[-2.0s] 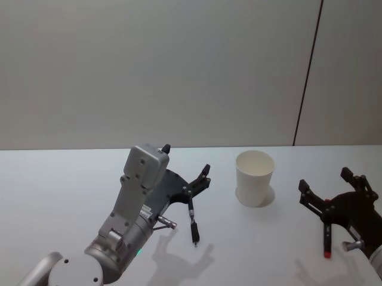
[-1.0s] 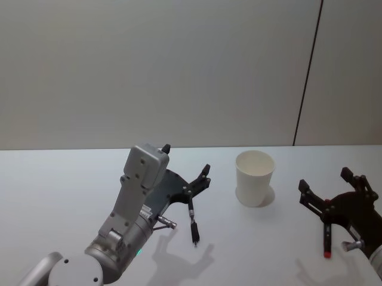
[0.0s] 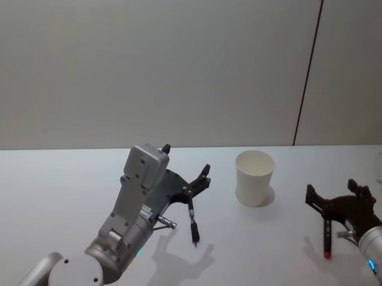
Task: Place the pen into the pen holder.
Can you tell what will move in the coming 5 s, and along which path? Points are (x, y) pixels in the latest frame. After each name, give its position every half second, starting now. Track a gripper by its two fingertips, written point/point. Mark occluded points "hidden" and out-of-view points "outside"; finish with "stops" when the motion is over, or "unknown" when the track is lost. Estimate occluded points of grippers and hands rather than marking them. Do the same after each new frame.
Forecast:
black marker with red ends: (327, 228) (327, 228) (327, 228) (327, 228) (322, 226) (323, 225) (321, 205) (316, 177) (300, 148) (276, 119) (258, 116)
right gripper: (310, 185)/(351, 181) (315, 199)/(355, 198) (310, 213)/(349, 215) (310, 220)/(337, 222) (318, 223)/(328, 223) (319, 222)/(328, 222) (318, 203)/(328, 203) (313, 178)/(323, 178) (298, 152)/(308, 150) (275, 126)/(285, 122) (257, 121)/(266, 117)

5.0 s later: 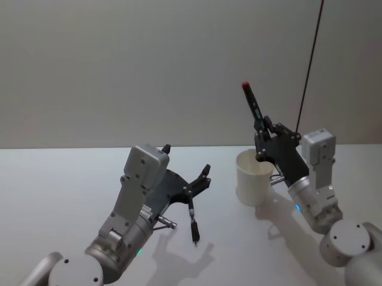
black marker with red ends: (258, 116) (249, 120) (248, 122) (247, 143) (255, 162) (257, 166) stops
right gripper: (257, 121)/(266, 117) (249, 124)/(258, 120) (249, 126)/(257, 122) (248, 127)/(261, 121) (245, 128)/(270, 117) (242, 129)/(276, 115) (245, 121)/(280, 108) (250, 110)/(285, 100) (254, 100)/(290, 92) (274, 107)/(312, 103) (302, 126)/(341, 126)

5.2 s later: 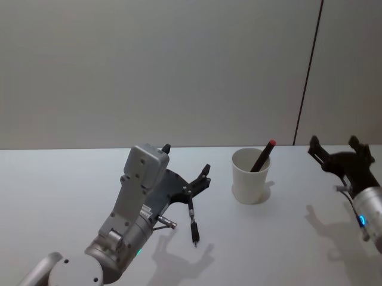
left gripper: (168, 145)/(208, 166) (168, 146)/(208, 166) (167, 147)/(207, 166) (165, 156)/(203, 170) (167, 164)/(204, 176) (170, 175)/(205, 184) (173, 187)/(206, 194) (176, 197)/(207, 203) (180, 204)/(204, 209) (185, 211)/(201, 214) (191, 216)/(198, 217)
right gripper: (314, 136)/(353, 137) (327, 150)/(367, 151) (338, 162)/(378, 163) (339, 164)/(380, 165) stops

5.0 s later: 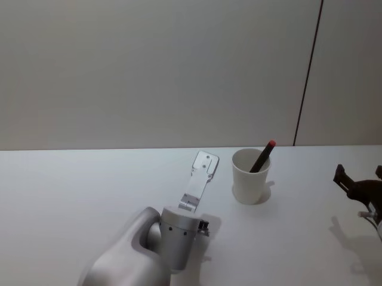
black and silver pen: hidden hidden hidden hidden (199, 127) (209, 120) (224, 121) (237, 130) (244, 148) (246, 169) (245, 174)
left gripper: (191, 216)/(198, 217) (190, 217)/(195, 218) (179, 190)/(183, 191) (178, 163)/(183, 165) (187, 140)/(193, 142) (202, 124)/(209, 126) (215, 123)/(223, 128) (228, 131)/(235, 139) (236, 148)/(242, 157) (239, 167)/(244, 177) (238, 172)/(243, 182)
right gripper: (340, 164)/(380, 166) (340, 164)/(380, 166) (340, 164)/(380, 166) (340, 164)/(380, 166) (340, 164)/(380, 166) (340, 164)/(380, 166) (340, 164)/(380, 166) (340, 164)/(380, 166) (339, 164)/(379, 165) (335, 164)/(375, 163) (326, 164)/(363, 157)

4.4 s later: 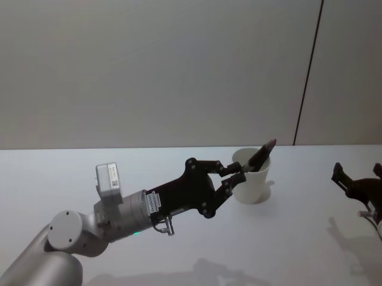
black and silver pen: (246, 168) (245, 173) (245, 178) (244, 181) (244, 181) (244, 181) (244, 181) (244, 181) (246, 180) (248, 178) (249, 177)
left gripper: (239, 166)/(244, 176) (238, 171)/(243, 181) (238, 176)/(242, 186) (238, 179)/(242, 189) (238, 179)/(242, 190) (238, 179)/(242, 190) stops
right gripper: (337, 164)/(378, 164) (328, 164)/(365, 158) (318, 164)/(353, 152) (309, 171)/(339, 151) (299, 191)/(322, 159) (285, 201)/(303, 162) (267, 192)/(288, 155) (250, 182)/(272, 147) (249, 173)/(267, 146) (253, 164)/(265, 146) (256, 155)/(263, 145)

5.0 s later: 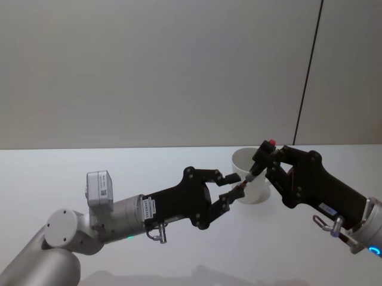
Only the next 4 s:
black and silver pen: (249, 177) (251, 173) (252, 169) (267, 155) (281, 141) (290, 130) (280, 134) (270, 147) (261, 166)
left gripper: (239, 177)/(244, 192) (238, 168)/(246, 202) (236, 160)/(248, 212) stops
right gripper: (256, 155)/(263, 145) (258, 151)/(266, 141) (260, 147)/(268, 136) (273, 132)/(282, 124) (286, 117)/(295, 112) (294, 106)/(304, 103) (283, 109)/(292, 107) (270, 112)/(284, 109) (256, 114)/(278, 109)

